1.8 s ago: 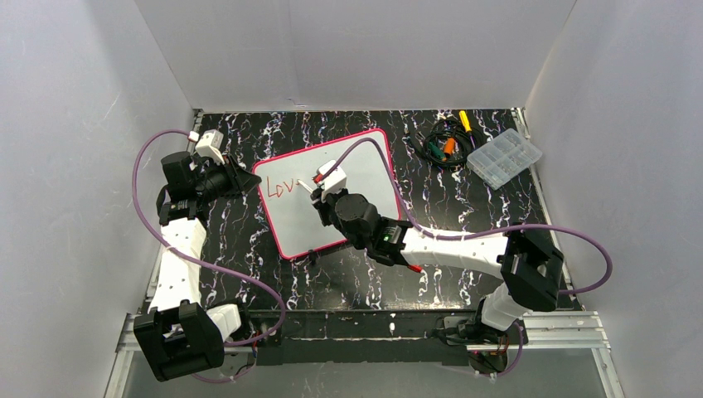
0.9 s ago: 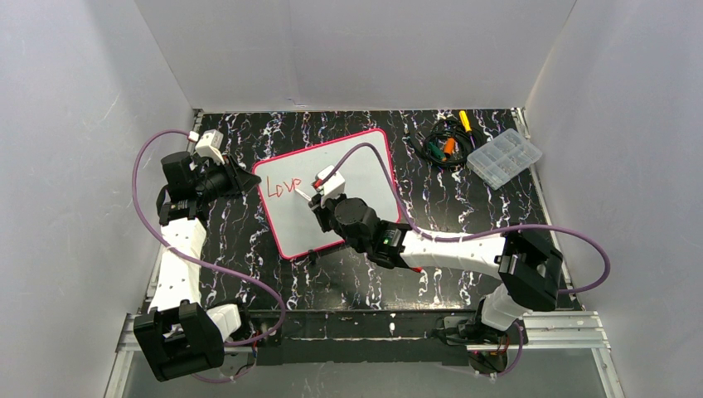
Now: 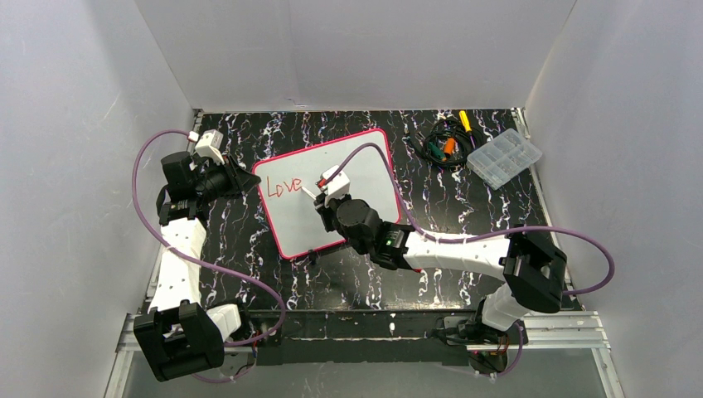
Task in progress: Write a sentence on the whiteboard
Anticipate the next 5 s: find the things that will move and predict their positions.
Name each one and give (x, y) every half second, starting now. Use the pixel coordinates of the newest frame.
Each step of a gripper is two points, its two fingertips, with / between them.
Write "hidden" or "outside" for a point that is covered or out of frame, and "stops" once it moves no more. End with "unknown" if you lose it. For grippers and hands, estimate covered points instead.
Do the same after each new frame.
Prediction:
white marker pen: (320, 200) (328, 193) (337, 185) (338, 182) (340, 189) (345, 201) (342, 200) (339, 196) (343, 191) stops
robot's right gripper: (317, 199)/(320, 198) (324, 194)/(327, 193) (335, 184)/(337, 183) (337, 181)/(340, 179) (336, 183)/(338, 181) (341, 197)/(344, 196) (340, 200)/(343, 198) (337, 195)/(339, 194) (341, 190)/(343, 189) stops

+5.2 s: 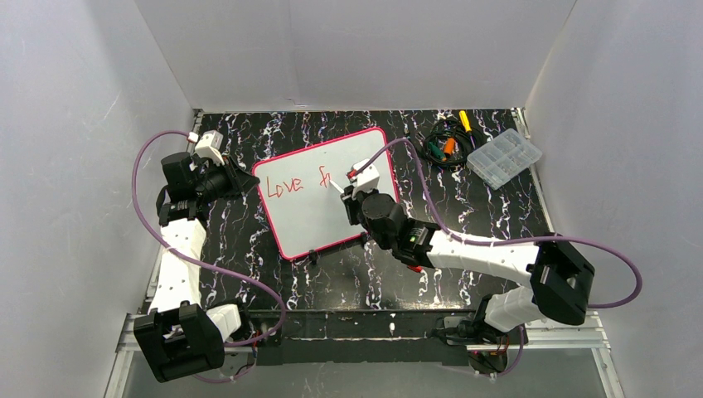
white marker pen: (346, 195) (350, 188) (347, 187) (344, 188) (344, 188) (344, 187) (349, 179) (348, 179) (349, 183) (354, 185) (357, 180)
robot's right gripper: (344, 193)/(347, 192) (348, 187)/(351, 186) (345, 187)/(347, 185) (343, 186)/(345, 185) (342, 186)/(345, 185) (342, 186)/(345, 185) (350, 177)/(353, 175) (346, 179)/(349, 177) (347, 181)/(350, 180) (356, 195)/(358, 194) (356, 185)/(359, 183)

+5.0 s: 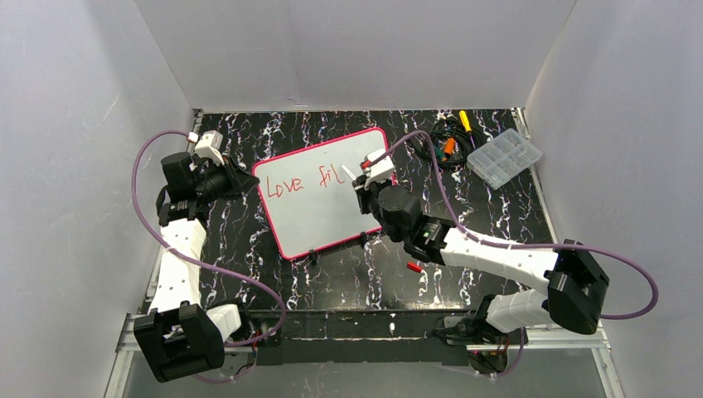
white marker pen: (357, 180) (352, 178) (355, 185) (359, 187) (359, 183) (360, 178) (360, 179) (362, 182) (364, 186) (366, 190) (367, 193)
robot's right gripper: (355, 181)/(358, 180) (349, 176)/(351, 175) (354, 185)/(357, 184) (359, 192)/(362, 191) (362, 182)/(365, 181) (359, 179)/(361, 178) (359, 180)/(361, 179) (357, 182)/(359, 181) (362, 185)/(365, 184) (366, 193)/(369, 192) (365, 193)/(368, 191)

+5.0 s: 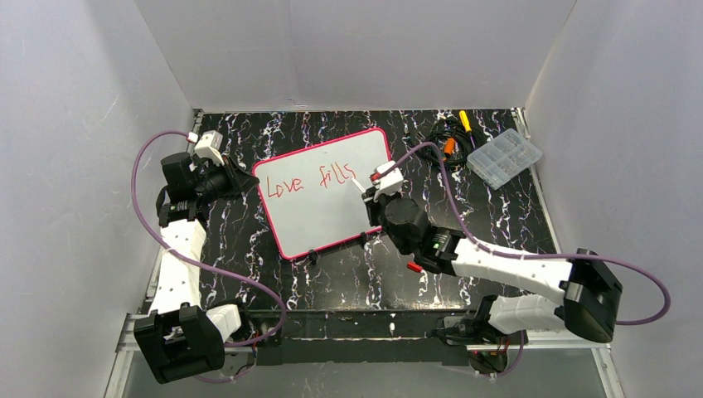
white marker pen: (367, 194) (375, 184) (366, 190) (327, 222) (313, 228) (316, 226) (319, 226) (320, 227) (318, 237) stops
robot's right gripper: (365, 193)/(368, 192) (374, 182)/(377, 181) (353, 198)/(355, 196) (323, 224)/(325, 222) (309, 228)/(312, 226) (314, 229)/(317, 227) (317, 230)/(319, 228) (318, 227)/(320, 225) (315, 239)/(317, 237) stops

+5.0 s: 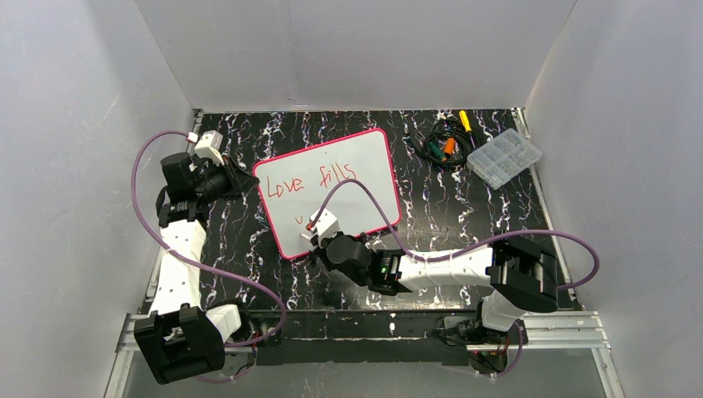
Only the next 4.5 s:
white marker pen: (315, 242) (316, 239) (315, 229) (318, 226) stops
robot's right gripper: (315, 243)/(317, 241) (317, 238)/(319, 236) (316, 230)/(318, 228) (316, 226)/(319, 224) (320, 226)/(323, 224) (318, 230)/(320, 228) (323, 231)/(325, 229) (323, 227)/(325, 225) stops

